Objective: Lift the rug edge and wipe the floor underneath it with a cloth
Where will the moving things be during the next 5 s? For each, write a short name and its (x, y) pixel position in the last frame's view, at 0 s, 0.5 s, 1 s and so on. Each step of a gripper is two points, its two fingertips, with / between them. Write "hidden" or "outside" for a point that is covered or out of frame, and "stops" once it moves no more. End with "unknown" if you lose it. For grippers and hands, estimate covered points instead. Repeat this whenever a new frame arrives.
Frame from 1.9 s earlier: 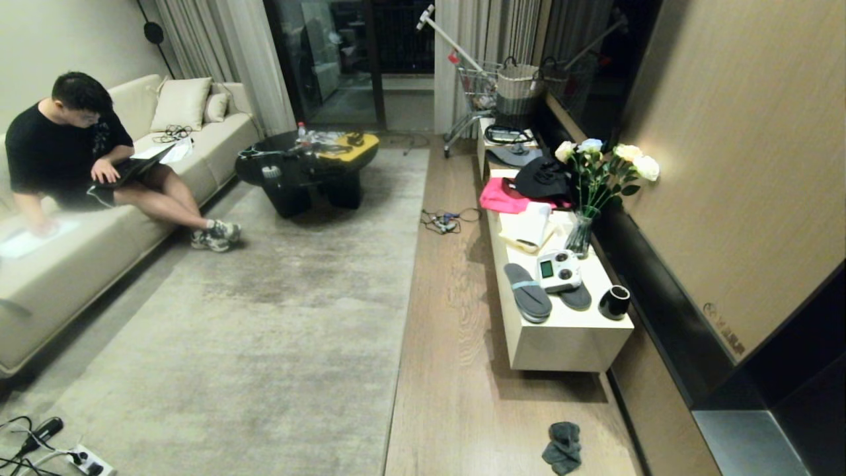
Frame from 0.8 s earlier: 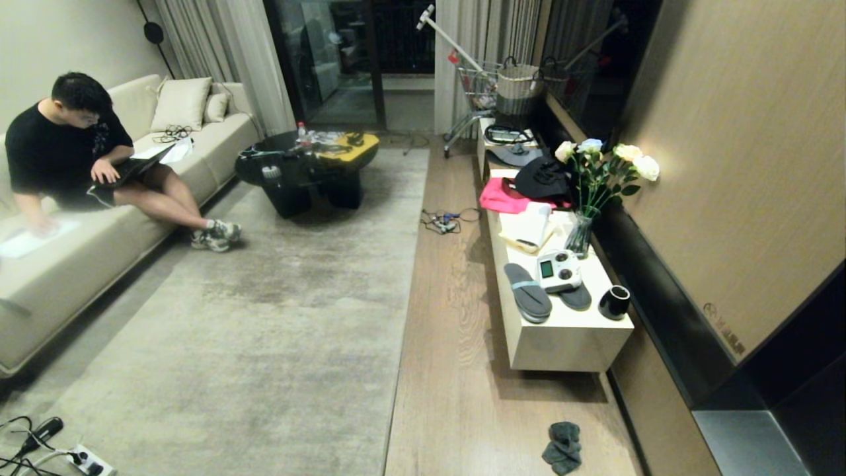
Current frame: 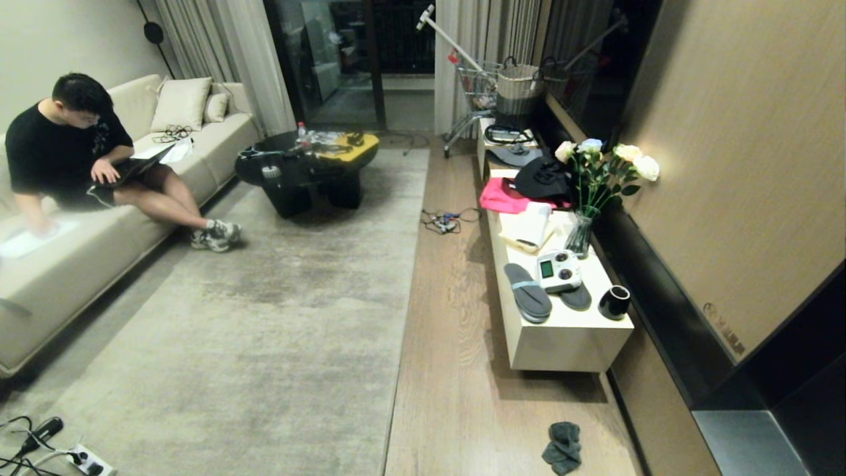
dark gray cloth: (563, 447) (563, 447) (563, 447) (564, 446) (565, 445) (567, 443) (570, 438) (575, 429) (582, 419) (587, 411) (591, 406)

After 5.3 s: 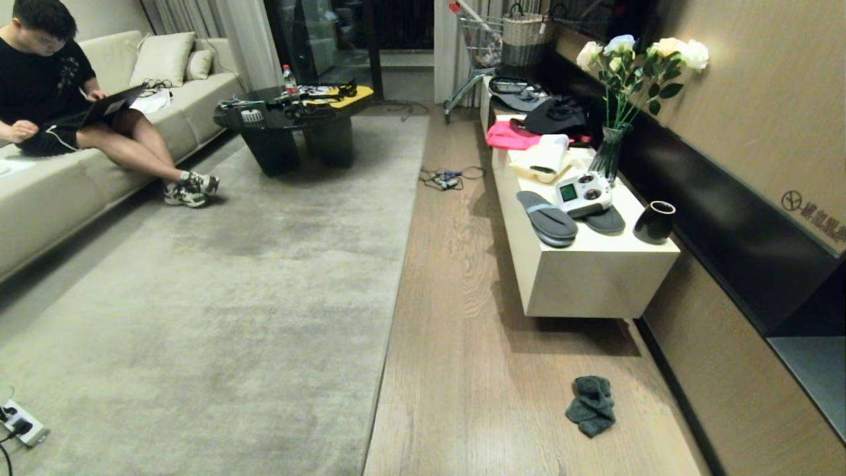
dark gray cloth: (591, 406) (592, 404) (592, 403) (592, 403) (593, 394) (595, 374) (598, 354) (604, 335) (611, 317) (618, 299) (629, 281)

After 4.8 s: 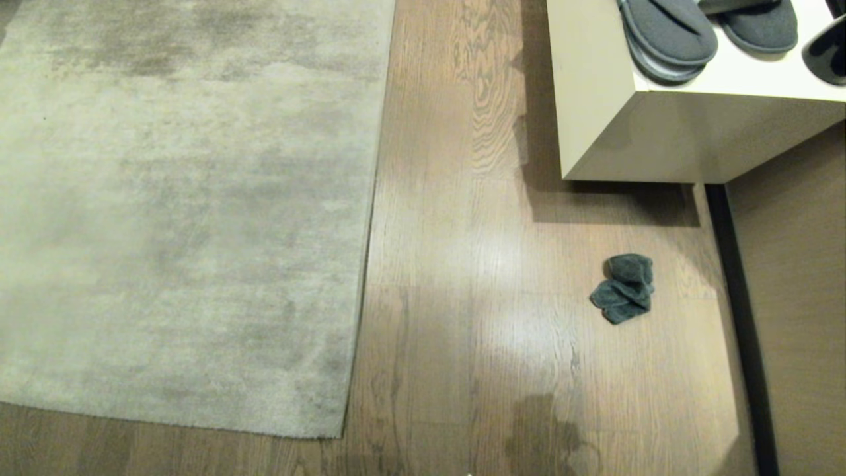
dark gray cloth: (624, 288) (636, 271) (652, 252) (672, 235) (696, 217) (718, 202) (734, 194) stops

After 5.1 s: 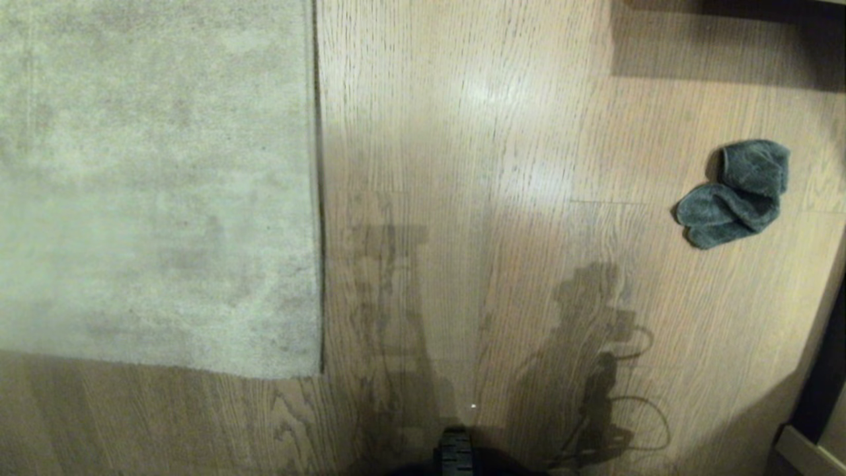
robot's right gripper: outside outside outside outside (834, 307)/outside (789, 274)/outside (772, 209)/outside (766, 195)/outside (752, 198)/(825, 192) (740, 208)/(807, 205) (736, 202)/(802, 199)

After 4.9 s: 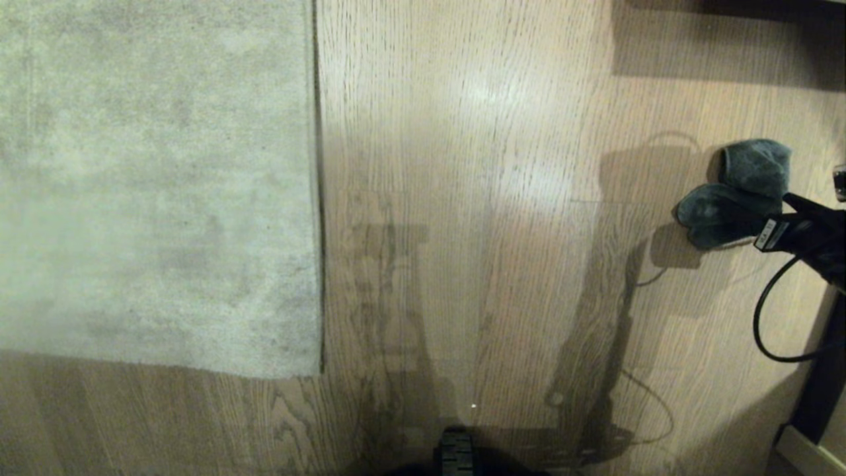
dark gray cloth: (734, 194) (734, 194) (734, 194) (735, 197) (734, 198) (731, 207) (744, 221) (774, 239) (786, 258) (782, 300) (787, 379)
robot's right gripper: (738, 201)/(804, 198) (734, 204)/(799, 202) (738, 206)/(790, 204) (765, 206)/(766, 206) (766, 206)/(768, 206) (768, 211)/(770, 211) (787, 231)/(789, 231) (824, 253)/(826, 253) outside outside outside

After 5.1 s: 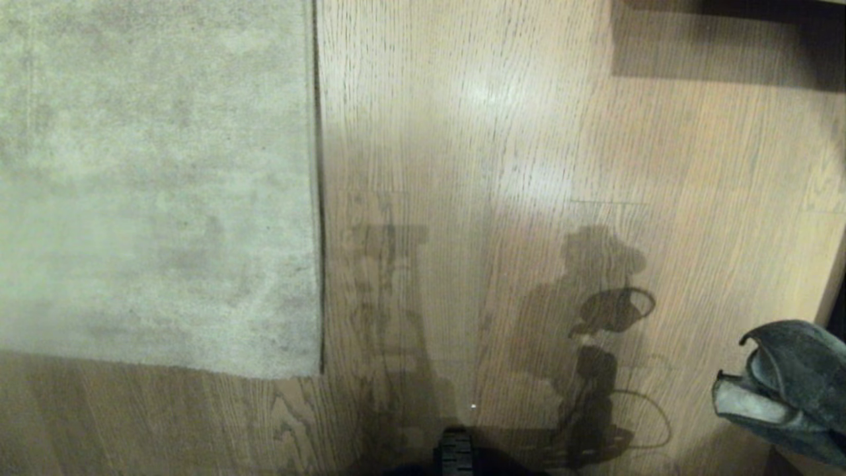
dark gray cloth: (788, 390) (798, 427) (809, 441) stops
robot's left gripper: outside outside outside outside outside outside outside outside outside outside (107, 337)/(109, 337)

